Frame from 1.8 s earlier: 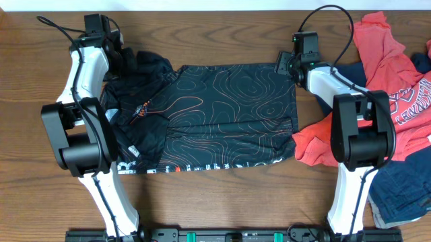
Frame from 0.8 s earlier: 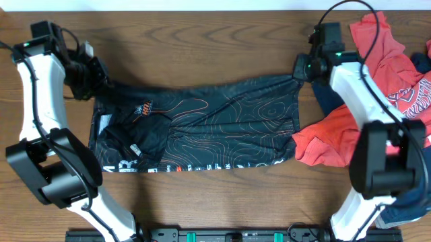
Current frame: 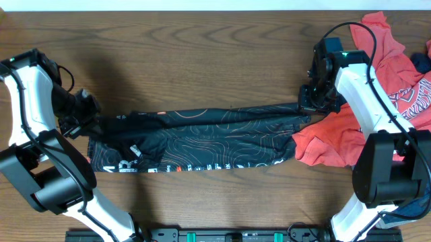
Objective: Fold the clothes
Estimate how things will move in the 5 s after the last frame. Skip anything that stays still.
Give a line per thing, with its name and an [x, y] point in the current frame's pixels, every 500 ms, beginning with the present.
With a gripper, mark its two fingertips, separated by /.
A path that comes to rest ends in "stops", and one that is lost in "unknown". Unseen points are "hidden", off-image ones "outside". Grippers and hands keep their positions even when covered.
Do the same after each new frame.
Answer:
robot's left gripper: [105, 135]/[106, 135] [102, 143]/[103, 142] [95, 147]/[107, 139] [95, 144]/[110, 134] [109, 128]/[128, 118] [130, 126]/[150, 116] [136, 126]/[146, 121] [142, 127]/[143, 126] [149, 129]/[151, 128] [161, 137]/[177, 133] [142, 135]/[161, 127]
robot's right gripper: [308, 113]/[308, 113] [302, 121]/[308, 121] [316, 121]/[322, 122] [324, 148]/[326, 149] [326, 139]/[334, 143] [310, 130]/[318, 133] [310, 130]/[317, 133] [310, 130]/[317, 133] [311, 130]/[318, 133] [310, 132]/[320, 135] [298, 126]/[310, 129]

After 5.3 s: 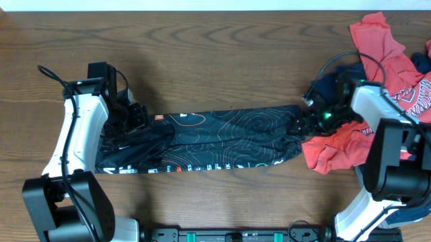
black patterned jersey: [201, 141] [198, 141] [212, 138] [205, 140] [198, 141] stops
robot's left gripper: [132, 137]/[152, 128] [132, 137]/[152, 128] [129, 142]/[149, 133] [125, 144]/[145, 134] stops
robot's right gripper: [288, 132]/[302, 133] [284, 141]/[287, 141] [312, 130]/[312, 130] [275, 126]/[275, 126] [242, 136]/[242, 136] [220, 137]/[228, 134] [235, 125]/[245, 122] [233, 123]/[248, 118] [234, 117]/[234, 117] [202, 126]/[213, 119] [230, 121]/[239, 117]

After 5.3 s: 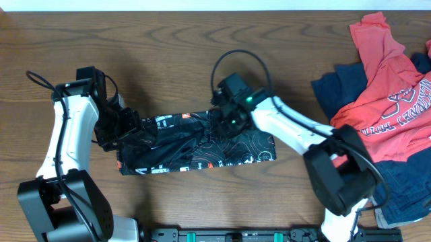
black patterned jersey: [196, 141] [196, 141] [196, 141] [194, 142] [187, 143] [182, 143] [182, 143] [177, 141] [171, 138] [169, 138] [178, 138]
robot's left gripper: [125, 144]/[145, 134] [110, 145]/[141, 133] [109, 146]/[138, 139] [124, 151]/[134, 148] [114, 145]/[119, 144] [86, 130]/[101, 126] [99, 154]/[123, 146] [125, 160]/[131, 158] [107, 137]/[108, 137] [118, 131]/[118, 130] [167, 129]/[169, 129]
robot's right gripper: [217, 134]/[226, 129] [216, 130]/[228, 123] [247, 118]/[262, 113] [248, 118]/[263, 113] [256, 116]/[271, 113] [282, 108]/[298, 107] stops

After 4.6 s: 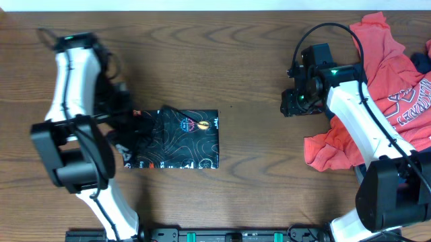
black patterned jersey: [169, 138] [181, 138] [182, 139] [182, 139] [183, 140] [183, 141] [185, 141] [191, 142] [196, 142] stops
robot's left gripper: [130, 129]/[131, 129] [171, 129]/[173, 129] [181, 136]/[183, 136] [184, 141]/[186, 141] [185, 131]/[206, 129] [140, 105]/[164, 99] [149, 115]/[172, 111] [152, 145]/[169, 141] [146, 145]/[172, 138] [163, 104]/[187, 101] [200, 122]/[204, 122]
robot's right gripper: [282, 109]/[298, 108] [282, 110]/[299, 109] [282, 110]/[299, 109] [282, 110]/[299, 109] [272, 110]/[290, 108] [216, 130]/[229, 120] [201, 152]/[212, 144] [223, 132]/[238, 125] [234, 115]/[252, 107] [246, 108]/[267, 99] [247, 110]/[268, 101]

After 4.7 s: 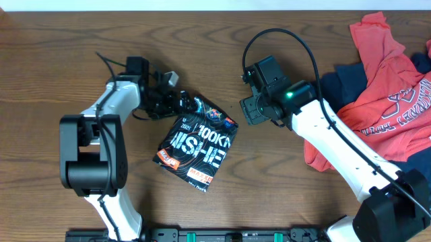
black patterned jersey: [197, 143] [196, 137] [124, 131] [69, 127] [67, 128] stops
robot's left gripper: [177, 113]/[199, 109] [192, 115]/[193, 115] [93, 102]/[93, 101] [30, 137]/[33, 111] [48, 113]/[53, 86] [105, 105]/[132, 89] [147, 144]/[180, 143] [145, 140]/[180, 140] [101, 156]/[142, 157] [88, 170]/[129, 174] [88, 170]/[129, 174]
robot's right gripper: [247, 110]/[267, 101] [248, 112]/[269, 104] [251, 113]/[272, 105] [251, 113]/[272, 105] [250, 113]/[272, 105] [254, 109]/[281, 104] [284, 117]/[314, 125] [288, 124]/[319, 132] [334, 141]/[374, 147] [336, 171]/[376, 179] [336, 174]/[376, 182]

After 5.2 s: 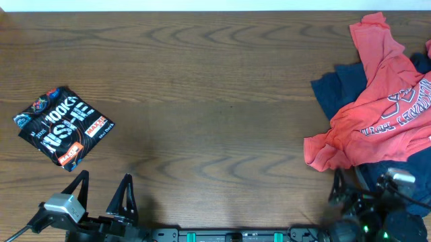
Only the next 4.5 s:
robot's left gripper: [88, 170]/[129, 174] [89, 170]/[130, 173] [89, 170]/[130, 173] [89, 170]/[130, 173] [90, 178]/[131, 177] [99, 156]/[133, 144] [104, 143]/[136, 132] [100, 144]/[131, 132] stops
robot's right gripper: [338, 167]/[378, 175] [323, 133]/[361, 134] [313, 135]/[351, 134] stops

